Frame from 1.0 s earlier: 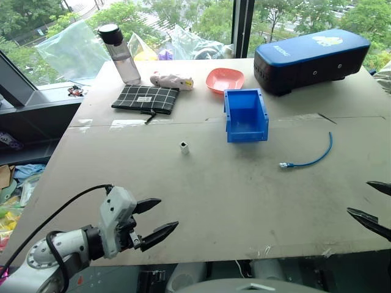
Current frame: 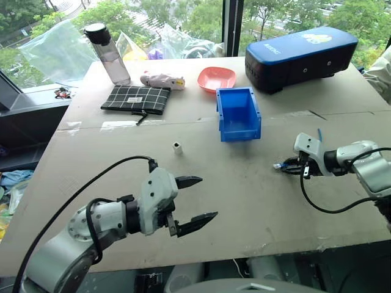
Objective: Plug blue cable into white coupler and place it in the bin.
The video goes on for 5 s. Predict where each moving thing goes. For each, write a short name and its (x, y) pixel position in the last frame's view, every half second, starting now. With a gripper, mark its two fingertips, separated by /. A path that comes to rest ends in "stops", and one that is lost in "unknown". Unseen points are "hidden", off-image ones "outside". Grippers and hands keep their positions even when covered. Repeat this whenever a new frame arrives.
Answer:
blue network cable: (307, 159) (273, 169) (259, 172) (258, 172) (258, 172) (259, 143) (265, 140) (267, 138) (274, 139) (269, 136) (247, 131)
white coupler: (177, 148) (180, 148) (182, 148) (183, 148) (186, 148) hidden hidden hidden (181, 148) (195, 157) (225, 177)
left gripper: (203, 179)/(218, 212) (190, 181)/(207, 210) (197, 172)/(210, 199) (222, 173)/(229, 193) (228, 181)/(230, 186) (227, 160)/(228, 162) (226, 155)/(229, 158) (199, 144)/(208, 152) (176, 140)/(187, 150) (197, 155)/(201, 161) (227, 176)/(229, 184)
right gripper: (281, 164)/(279, 169) (243, 172)/(241, 177) (247, 167)/(243, 187) (288, 180)/(277, 207) (276, 183)/(261, 203) (251, 157)/(244, 162) (238, 150)/(236, 153) (239, 149)/(237, 152) (245, 148)/(243, 152) (241, 154)/(239, 157) (228, 163)/(225, 168)

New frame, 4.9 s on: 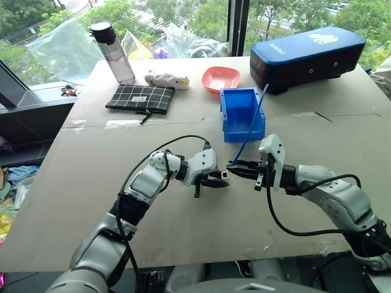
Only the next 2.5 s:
blue network cable: (250, 130) (236, 133) (227, 132) (223, 134) (256, 106) (258, 81)
white coupler: (225, 177) (225, 179) (224, 179) (224, 180) (235, 150) (240, 119)
left gripper: (227, 176)/(229, 184) (226, 176)/(229, 185) (225, 176)/(229, 186) (225, 176)/(229, 186) (214, 163)/(224, 183) (198, 138)/(217, 157)
right gripper: (229, 162)/(226, 167) (223, 166)/(220, 172) (223, 170)/(221, 176) (222, 170)/(221, 177) (237, 136)/(235, 142) (241, 103)/(239, 106)

